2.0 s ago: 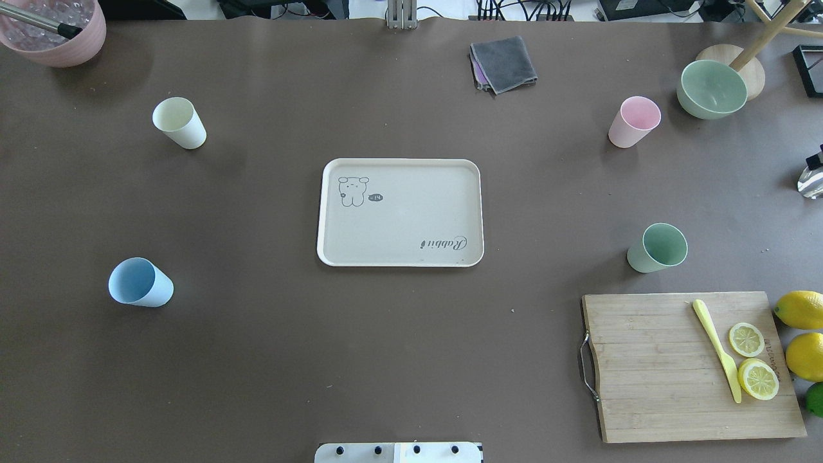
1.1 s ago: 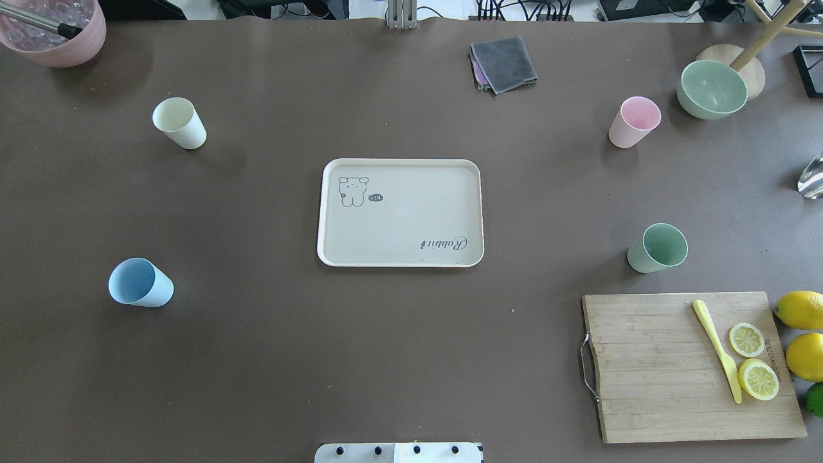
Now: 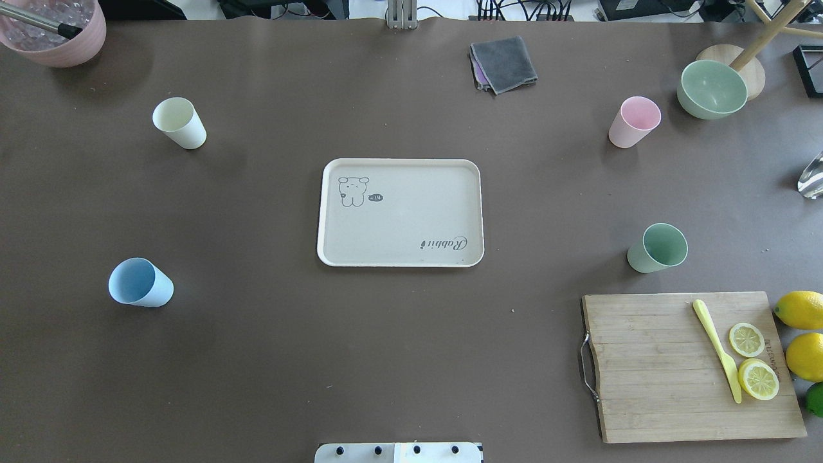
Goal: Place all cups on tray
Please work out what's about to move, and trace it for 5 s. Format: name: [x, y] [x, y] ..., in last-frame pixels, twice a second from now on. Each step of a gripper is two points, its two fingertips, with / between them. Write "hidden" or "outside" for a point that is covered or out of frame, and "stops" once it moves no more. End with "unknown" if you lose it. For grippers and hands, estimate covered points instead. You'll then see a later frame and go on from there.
green cup: [657, 247] [657, 247] [657, 247] [657, 247] [657, 247] [657, 247] [654, 245] [648, 242] [589, 224] [505, 199] [463, 199]
robot's left gripper: outside outside outside outside outside outside outside outside/[3, 169] [18, 183]/[68, 183] [73, 241]/[121, 245] [93, 269]/[137, 276]
robot's right gripper: outside outside [806, 170]/outside [722, 182]/[758, 177] [674, 203]/[710, 199] [666, 223]/[700, 218] [664, 243]/[688, 238] [669, 242]/[671, 241] [591, 208]/[592, 207] [505, 196]/[507, 196] [474, 202]/[475, 202]

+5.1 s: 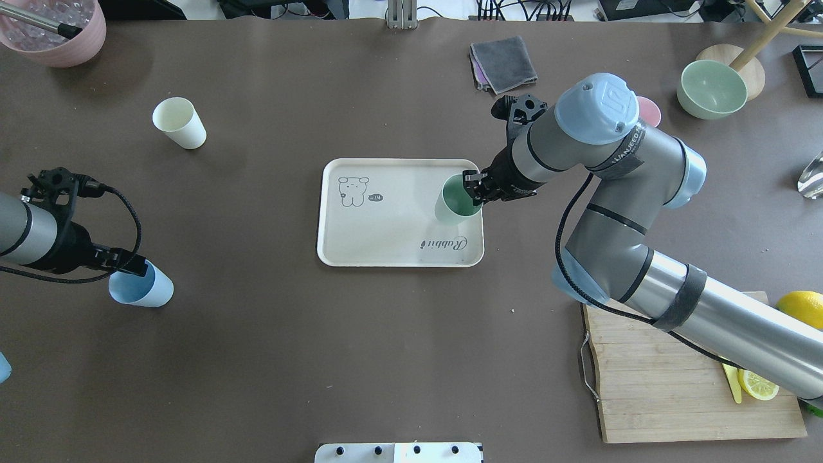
green cup: [458, 199] [443, 209] stops
blue cup: [140, 282] [152, 276] [224, 240] [287, 227] [350, 214] [382, 206] stops
pink cup: [634, 121] [634, 121] [634, 121] [634, 121] [634, 121] [634, 121] [634, 121] [634, 121] [592, 119] [548, 118] [502, 131]
robot's left gripper: [96, 271]/[138, 277] [138, 268]/[145, 269] [256, 207]/[258, 207] [345, 178]/[346, 178] [364, 200]/[366, 200] [342, 192]/[382, 191] [332, 181]/[380, 179] [268, 142]/[317, 144] [150, 94]/[199, 102] [117, 88]/[162, 95] [122, 100]/[163, 106]
robot's right gripper: [472, 203]/[473, 203] [460, 209]/[462, 209] [453, 185]/[493, 191] [524, 147]/[569, 155] [599, 134]/[643, 140] [642, 117]/[686, 125] [643, 113]/[683, 123] [639, 125]/[671, 133] [641, 131]/[644, 132] [576, 118]/[578, 118] [508, 144]/[510, 145]

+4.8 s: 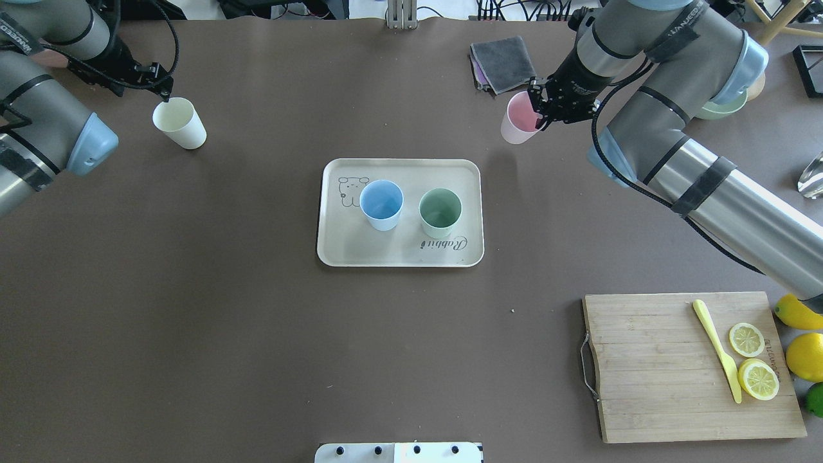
pink cup: [523, 117] [474, 149] [454, 164] [447, 170] stops
cream cup: [179, 122] [179, 122] [186, 122] [248, 108] [309, 145] [355, 178] stops
robot's left gripper: [118, 93]/[162, 99] [130, 111]/[167, 117] [181, 116]/[184, 116] [265, 118]/[266, 118] [325, 163]/[327, 163] [337, 178]/[343, 178] [217, 127]/[262, 130] [72, 109]/[118, 124] outside/[18, 145] outside outside
robot's right gripper: [535, 128]/[536, 129] [485, 162]/[487, 163] [468, 175]/[470, 175] [464, 179]/[465, 179] [450, 167]/[481, 176] [453, 144]/[497, 159] [532, 130]/[575, 140] [651, 132]/[692, 135] [738, 149]/[780, 149] [805, 166]/outside [818, 172]/outside

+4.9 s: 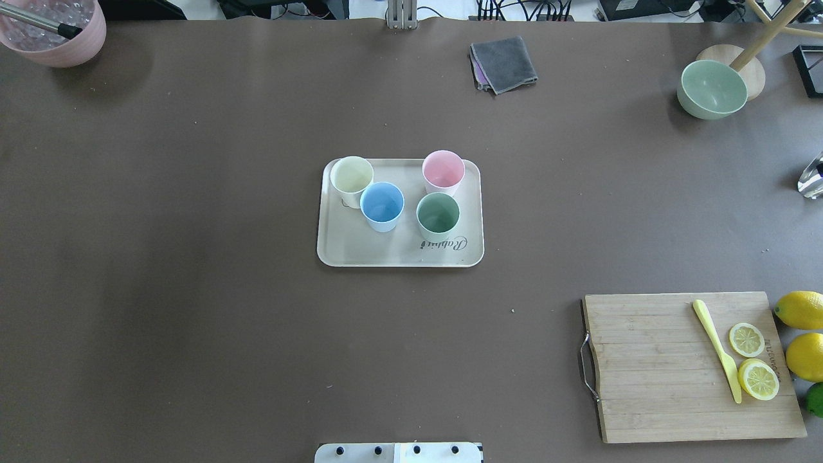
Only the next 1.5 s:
robot's right gripper: [818, 172]/outside [814, 164]/outside [806, 150]/outside [806, 147]/outside

